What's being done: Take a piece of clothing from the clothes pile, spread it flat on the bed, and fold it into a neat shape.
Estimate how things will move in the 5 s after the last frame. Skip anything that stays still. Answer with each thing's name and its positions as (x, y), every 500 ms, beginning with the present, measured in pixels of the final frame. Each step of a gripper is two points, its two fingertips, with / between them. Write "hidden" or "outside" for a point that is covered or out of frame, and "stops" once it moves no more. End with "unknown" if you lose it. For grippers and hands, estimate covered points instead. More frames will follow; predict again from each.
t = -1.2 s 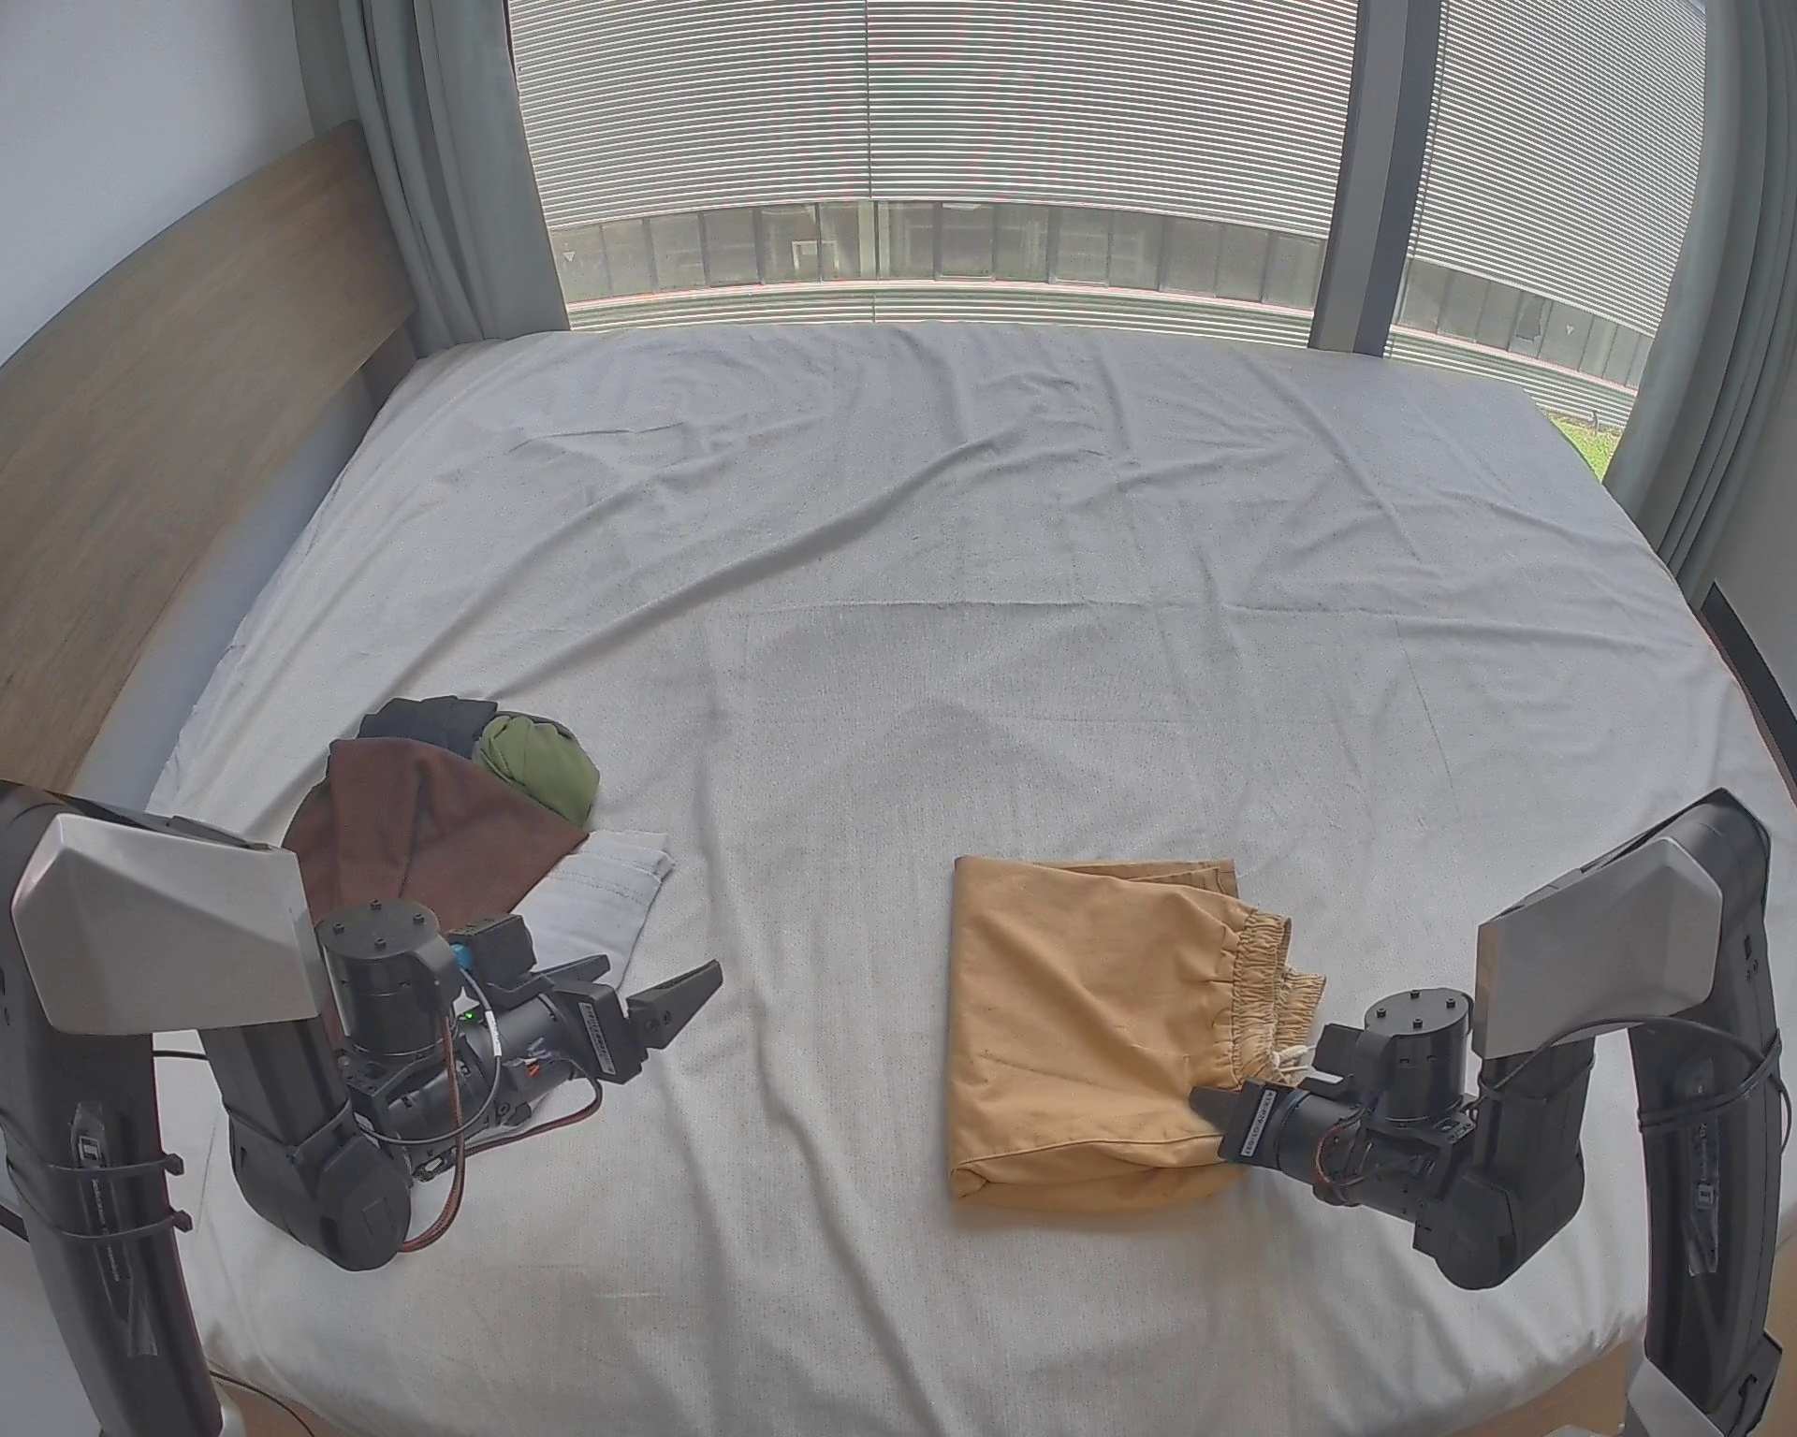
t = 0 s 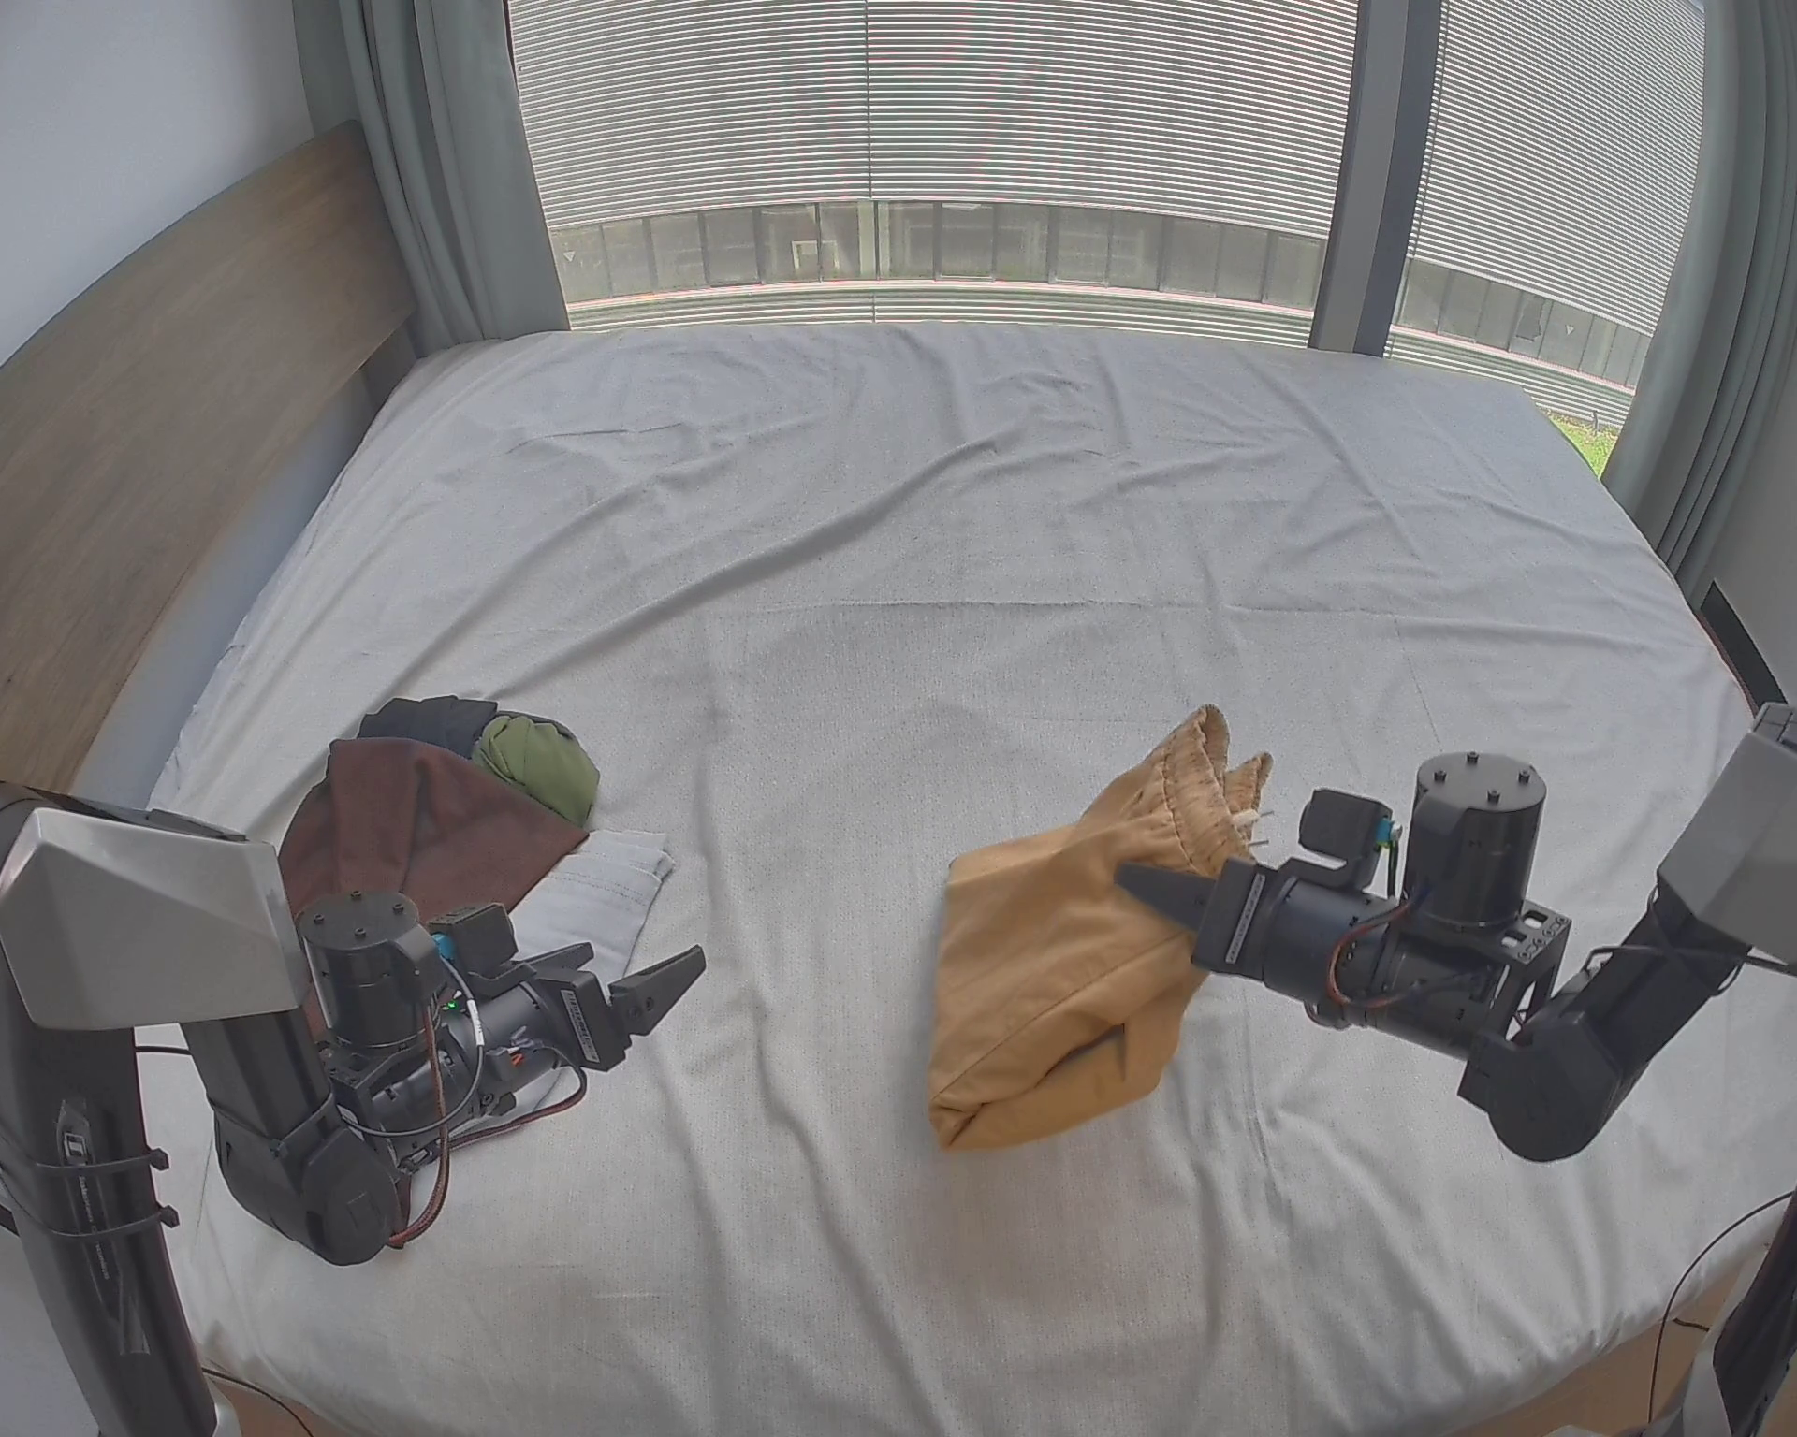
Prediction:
tan folded shorts: (1087, 943) (1042, 807) (1009, 738) (971, 720) (940, 731) (955, 796) (978, 830) (988, 836) stops
robot's left gripper: (590, 946)/(696, 954) (584, 947)/(690, 954) (584, 952)/(689, 959) (583, 956)/(687, 961) (584, 967)/(687, 973) (577, 967)/(680, 971) (575, 958)/(678, 962) (574, 953)/(677, 958) (571, 945)/(673, 948) (561, 936)/(663, 939) (551, 899)/(651, 894)
robot's right gripper: (1124, 866)/(1146, 872) (1084, 694)/(1106, 705) (1048, 628)/(1070, 641) (1002, 611)/(1023, 623) (959, 631)/(979, 641) (1025, 760)/(1044, 768) (1048, 842)/(1071, 849) (1018, 959)/(1115, 971) (897, 941)/(999, 944) (952, 849)/(1040, 871) (990, 825)/(1078, 850)

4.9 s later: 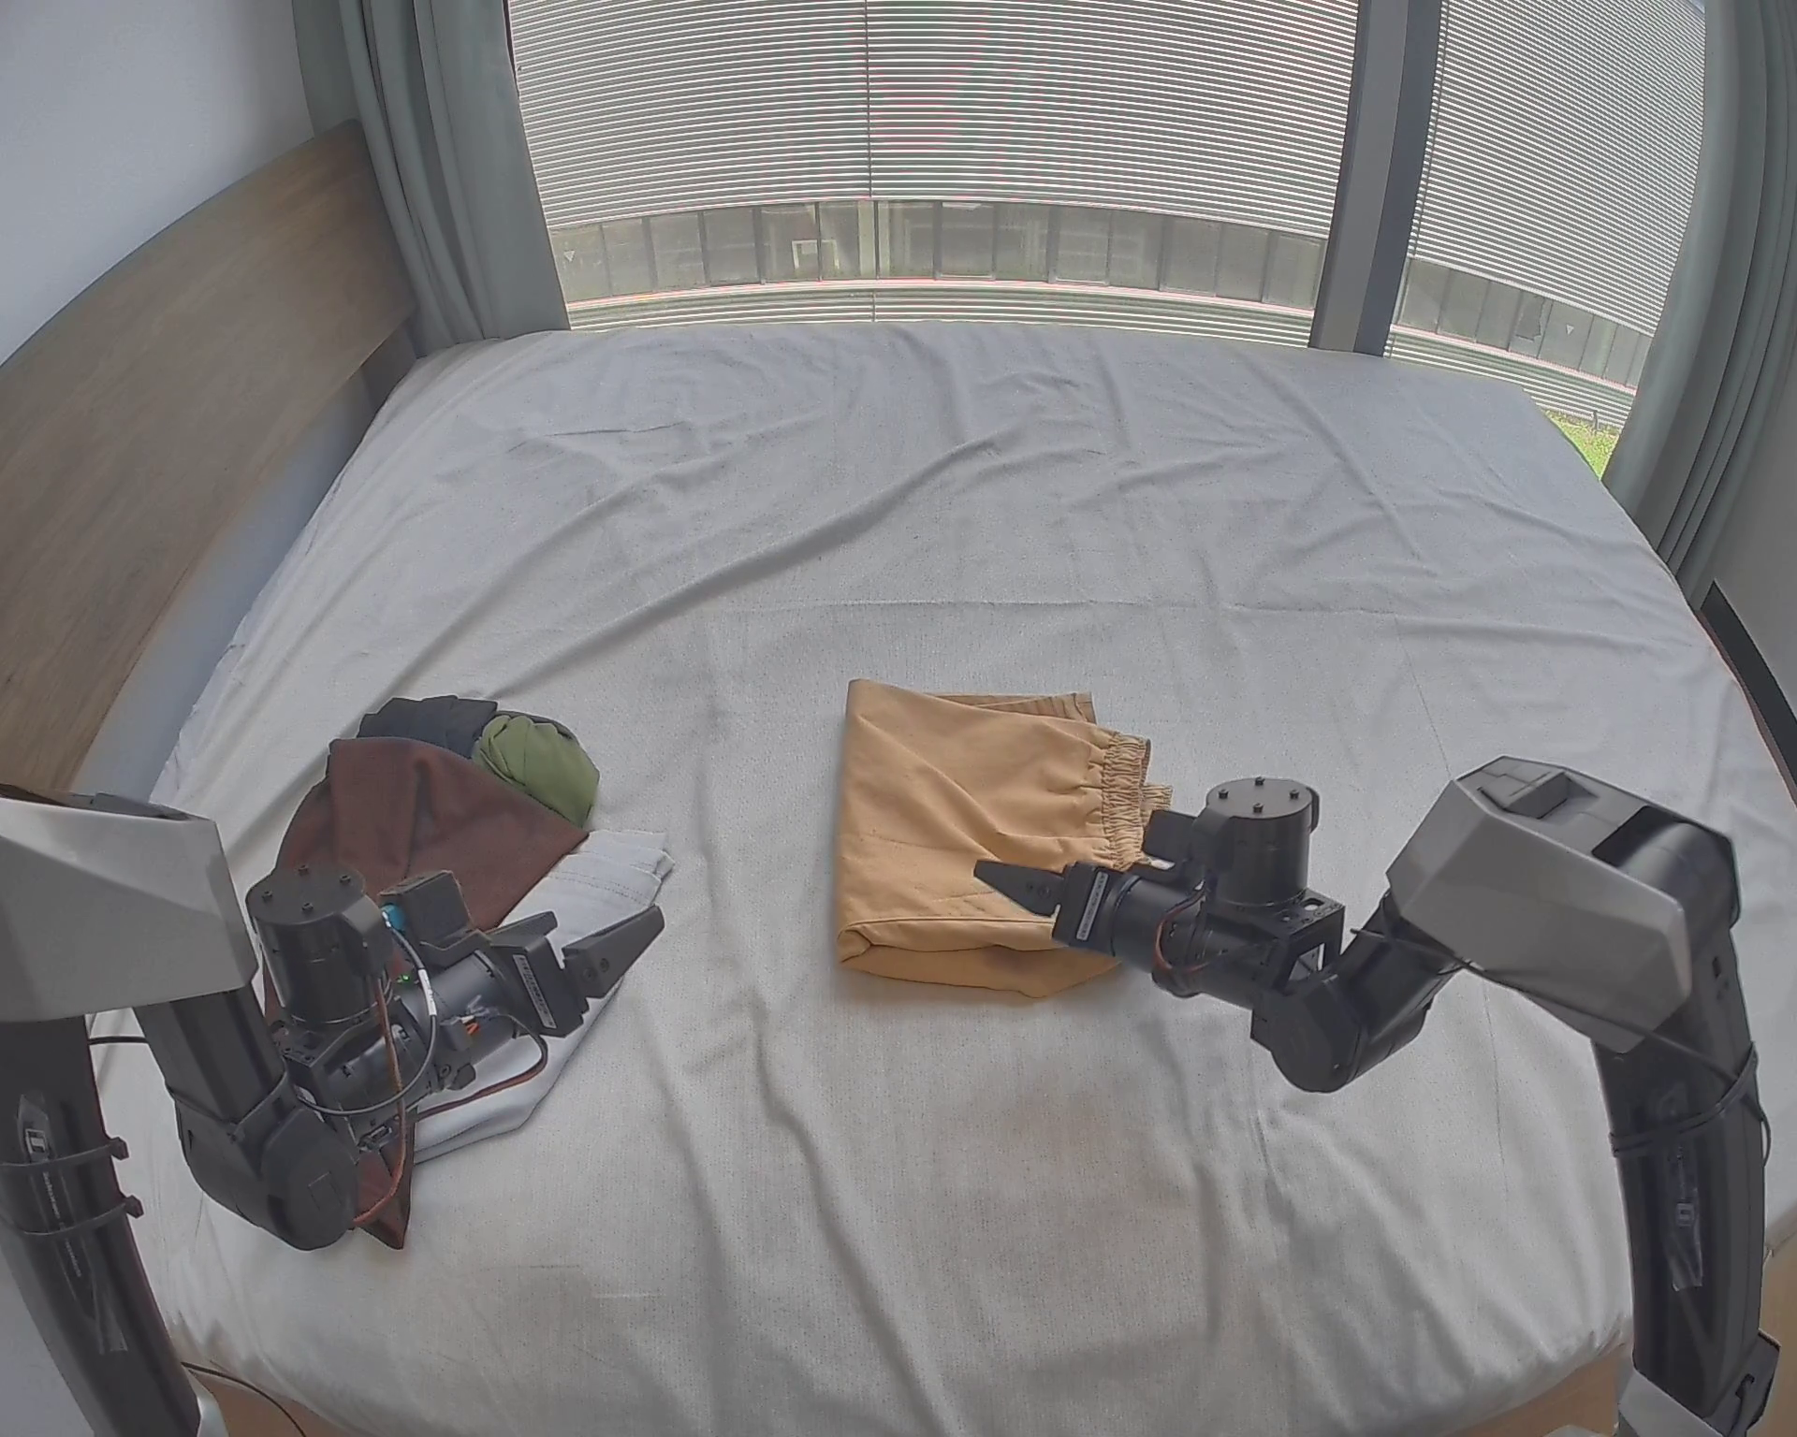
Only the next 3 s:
robot's left gripper: (554, 917)/(655, 916) (505, 826)/(596, 817) (362, 829)/(447, 858) (209, 1000)/(287, 1081) (135, 1207)/(246, 1294) (59, 1180)/(188, 1259) (82, 1204)/(211, 1279)
robot's right gripper: (982, 862)/(1069, 885) (1116, 673)/(1211, 704) (1533, 709)/(1585, 708) outside (1739, 1138)/outside (1720, 1173)/outside (1698, 1195)/(1790, 1132)

